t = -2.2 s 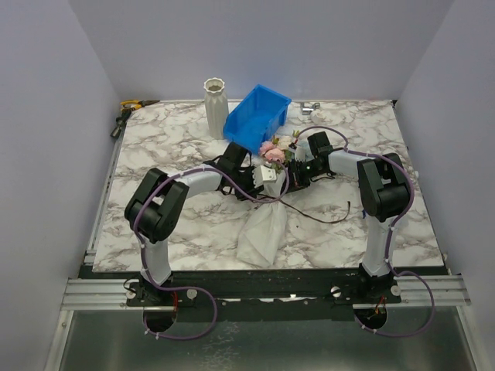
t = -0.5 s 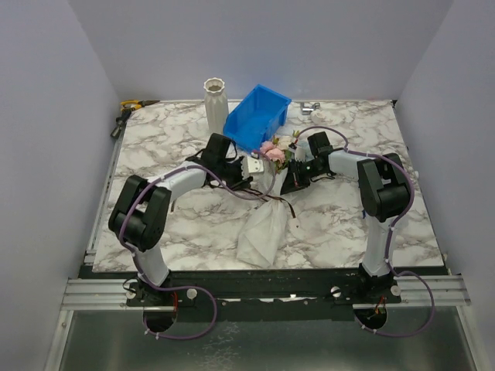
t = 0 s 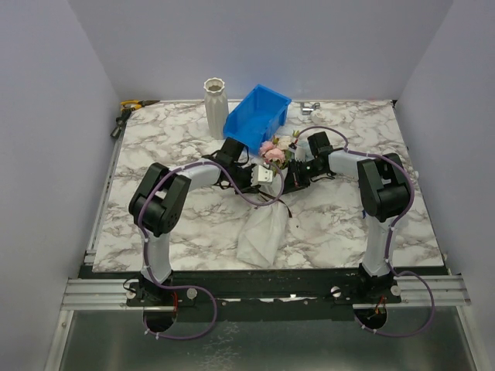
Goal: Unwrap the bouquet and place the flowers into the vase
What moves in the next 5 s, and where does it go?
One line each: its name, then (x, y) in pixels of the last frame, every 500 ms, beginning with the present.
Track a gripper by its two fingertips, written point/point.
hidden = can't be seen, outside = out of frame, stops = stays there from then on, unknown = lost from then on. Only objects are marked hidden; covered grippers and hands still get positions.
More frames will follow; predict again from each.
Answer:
brown ribbon: (251, 193) (228, 192) (224, 189) (223, 186) (223, 187) (226, 202) (224, 212) (224, 212) (224, 212) (236, 202) (249, 189)
robot's left gripper: (259, 189)/(258, 192) (236, 184)/(237, 184) (216, 175)/(216, 175) (177, 141)/(177, 141) (188, 151)/(188, 151) (194, 204)/(194, 204) (189, 193)/(197, 207) (223, 180)/(227, 194) (234, 188)/(235, 200) (248, 159)/(248, 159) (262, 121)/(262, 121)
robot's right gripper: (281, 193)/(281, 193) (280, 193)/(280, 193) (280, 193)/(280, 193) (282, 193)/(282, 193) (284, 192)/(286, 192) (279, 183)/(288, 182) (279, 180)/(292, 176) (280, 164)/(295, 159) (284, 161)/(297, 155) (284, 166)/(293, 157) (279, 176)/(284, 166)

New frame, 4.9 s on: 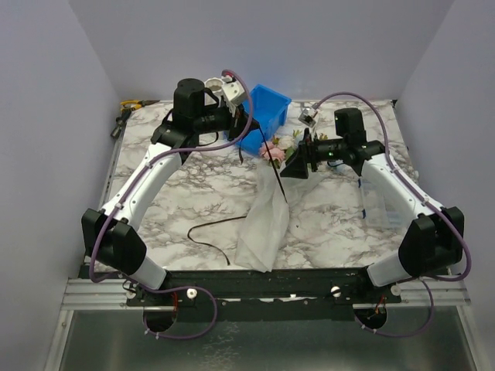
brown ribbon: (249, 192) (249, 178) (251, 175) (261, 164) (271, 154) (254, 138) (230, 121) (206, 104) (109, 148) (113, 193) (138, 231)
white wrapping paper: (271, 214) (252, 209) stops
robot's left gripper: (260, 125)/(260, 125) (266, 104)/(266, 104) (257, 98)/(257, 98) (249, 151)/(250, 151) (272, 157)/(277, 170) (283, 157)/(283, 157) (273, 92)/(273, 92) (204, 65)/(204, 65) (103, 134)/(103, 134) (114, 179)/(114, 179) (131, 222)/(134, 223)
robot's right gripper: (281, 174)/(285, 163) (268, 181)/(272, 170) (266, 176)/(266, 176) (279, 120)/(279, 120) (279, 93)/(279, 93) (283, 79)/(283, 79) (280, 115)/(288, 108) (278, 140)/(290, 130) (279, 154)/(289, 142) (279, 158)/(289, 146) (280, 165)/(290, 153)

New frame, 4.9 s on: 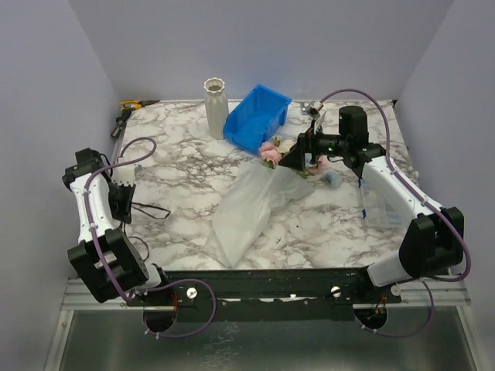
white wrapping paper: (253, 209) (253, 209) (253, 209) (256, 214) (260, 218) (263, 222) (272, 222) (289, 233) (289, 232) (288, 230) (277, 232)
robot's left gripper: (132, 219)/(132, 219) (135, 197)/(158, 207) (198, 179)/(213, 189) (241, 179)/(249, 185) (269, 176)/(269, 176) (305, 209)/(304, 217) (294, 176)/(296, 200) (271, 186)/(281, 205) (274, 208)/(281, 214) (252, 188)/(252, 188) (205, 186)/(205, 186)
robot's right gripper: (279, 162)/(290, 150) (287, 180)/(300, 172) (295, 198)/(310, 191) (295, 184)/(309, 178) (310, 161)/(325, 155) (307, 159)/(318, 152) (308, 190)/(315, 181) (317, 203)/(326, 194) (319, 202)/(328, 197) (324, 196)/(324, 196) (334, 209)/(334, 209)

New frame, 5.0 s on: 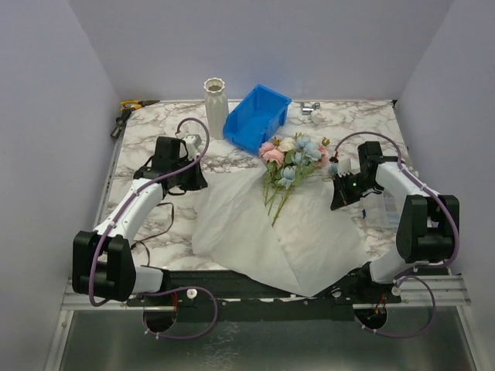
white wrapping paper: (277, 232) (274, 229) (275, 222) (277, 218) (277, 218) (276, 219) (276, 221) stops
pink rose stem: (271, 175) (271, 175) (277, 172) stops
blue flower stem: (296, 175) (298, 175) (305, 172) (308, 168) stops
cream rose stem: (281, 169) (281, 170) (289, 168) (292, 165) stops
peach rose stem: (297, 177) (298, 177) (302, 174) (303, 169) stops
robot's left gripper: (208, 185)/(208, 185) (183, 193)/(183, 193) (190, 176)/(190, 176) (191, 171)/(191, 171) (185, 152)/(208, 162) (241, 218)/(247, 242) (217, 242)/(218, 268) (217, 213)/(228, 238) (235, 170)/(254, 182) (255, 164)/(268, 167) (274, 161)/(286, 162)
robot's right gripper: (333, 207)/(333, 207) (341, 217)/(341, 217) (350, 215)/(350, 215) (350, 208)/(350, 207) (340, 191)/(357, 178) (331, 224)/(341, 212) (339, 247)/(349, 233) (328, 200)/(341, 189) (308, 163)/(321, 166) (305, 167)/(318, 173) (306, 166)/(320, 170)

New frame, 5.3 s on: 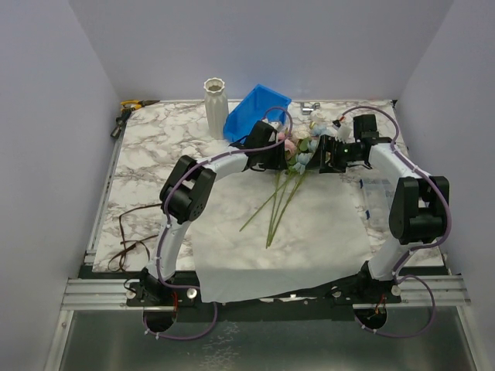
pink rose stem: (279, 170) (276, 163) (280, 141) (261, 59) (223, 24) (206, 12) (203, 20) (198, 40) (197, 53) stops
robot's left gripper: (277, 166)/(286, 167) (282, 161)/(283, 161) (287, 131)/(288, 131) (261, 49)/(261, 50) outside outside outside (202, 43)/(203, 43) (192, 56)/(204, 56) (195, 90)/(211, 95) (275, 154)/(283, 161)
robot's right gripper: (307, 167)/(320, 171) (307, 168)/(320, 171) (308, 169)/(321, 171) (307, 170)/(320, 171) (307, 170)/(319, 171) (307, 170)/(319, 171) (307, 170)/(319, 171) (307, 170)/(319, 171) (307, 169)/(319, 171) (307, 169)/(319, 171) (317, 167)/(329, 170)

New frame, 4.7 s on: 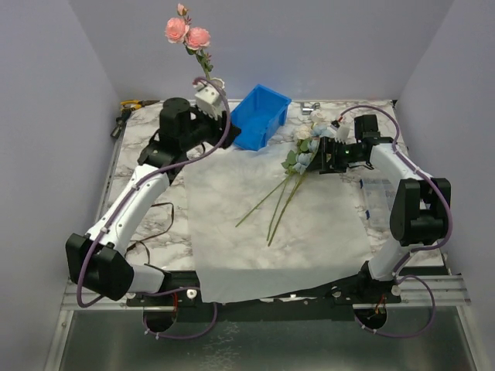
blue flower stem: (308, 168) (308, 168) (308, 168) (307, 167) (311, 152) (320, 126) (297, 90) (250, 36) (226, 23) (212, 26) (209, 35)
robot's left gripper: (228, 122)/(241, 129) (295, 161)/(303, 167) (305, 176)/(316, 183) (299, 172)/(308, 179) (299, 178)/(300, 178) (316, 143)/(317, 143) (302, 108)/(303, 108) (252, 38)/(253, 39) (216, 5)/(218, 5) (206, 18)/(207, 19) (210, 38)/(211, 38)
robot's right gripper: (307, 169)/(320, 171) (329, 164)/(341, 168) (340, 169)/(352, 174) (339, 171)/(351, 176) (339, 173)/(351, 177) (340, 172)/(352, 177) (339, 172)/(352, 176) (339, 168)/(350, 172) stops

